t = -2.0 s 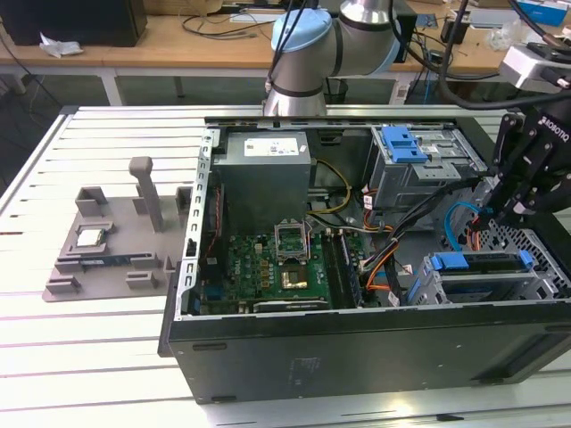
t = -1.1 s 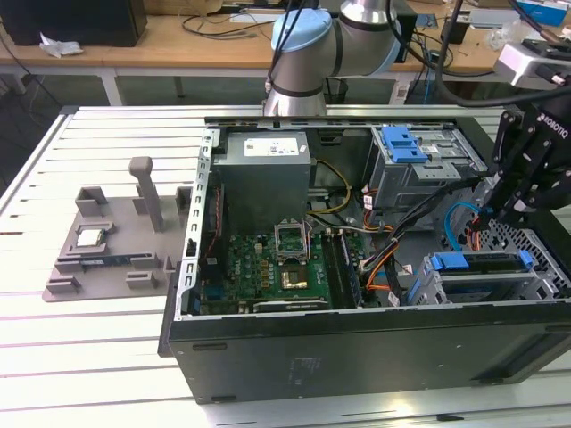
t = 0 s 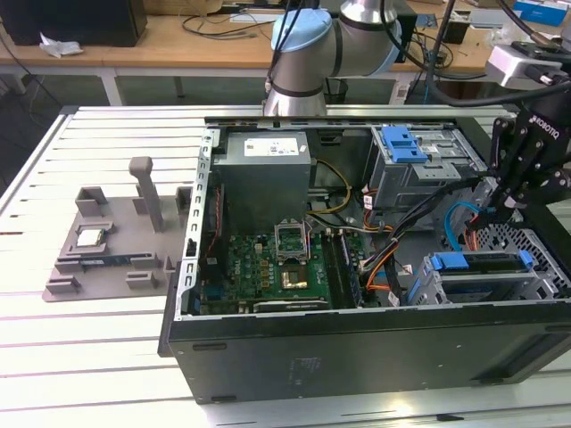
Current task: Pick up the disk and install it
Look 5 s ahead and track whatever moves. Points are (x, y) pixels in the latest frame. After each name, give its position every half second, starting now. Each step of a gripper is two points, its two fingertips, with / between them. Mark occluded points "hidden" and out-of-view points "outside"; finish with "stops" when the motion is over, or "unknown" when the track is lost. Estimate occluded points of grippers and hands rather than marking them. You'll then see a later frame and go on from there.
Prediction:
black power connector with red and orange wires: (479, 225) (482, 226) (494, 235) (495, 241) (494, 246) stops
black Robotiq gripper: (481, 216)/(487, 223) (485, 218)/(491, 225) (495, 234)/(502, 242) (494, 242)/(502, 250) (491, 247)/(499, 255) (490, 249)/(498, 257) (491, 248)/(499, 256) (494, 243)/(502, 251) (496, 238)/(504, 246) (499, 232)/(507, 241) (500, 227)/(509, 236)

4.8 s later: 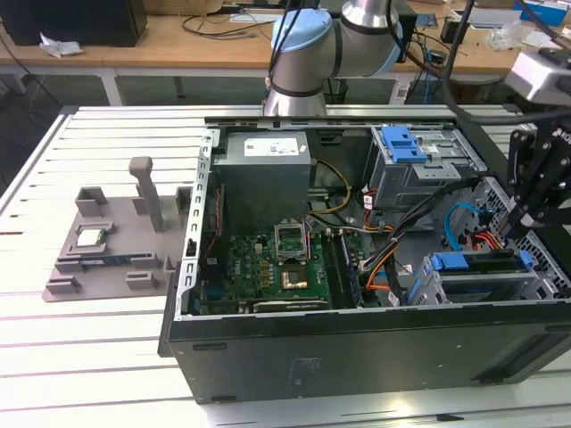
black Robotiq gripper: (501, 229)/(509, 238) (500, 224)/(509, 232) (500, 218)/(509, 226) (500, 213)/(509, 220) (499, 211)/(509, 219) (488, 214)/(498, 222) (481, 217)/(490, 225) (477, 220)/(484, 227) (478, 224)/(485, 231) (480, 228)/(486, 235) (481, 232)/(487, 239)

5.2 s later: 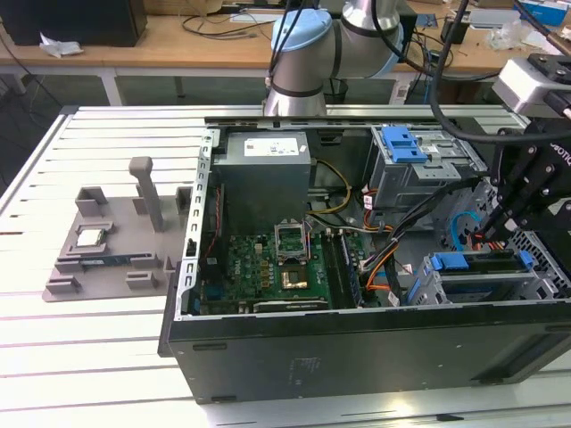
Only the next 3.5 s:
black Robotiq gripper: (481, 233)/(487, 240) (482, 239)/(488, 247) (481, 244)/(487, 252) (480, 248)/(487, 255) (482, 246)/(489, 253) (484, 243)/(491, 251) (486, 241)/(493, 249) (488, 239)/(496, 247)

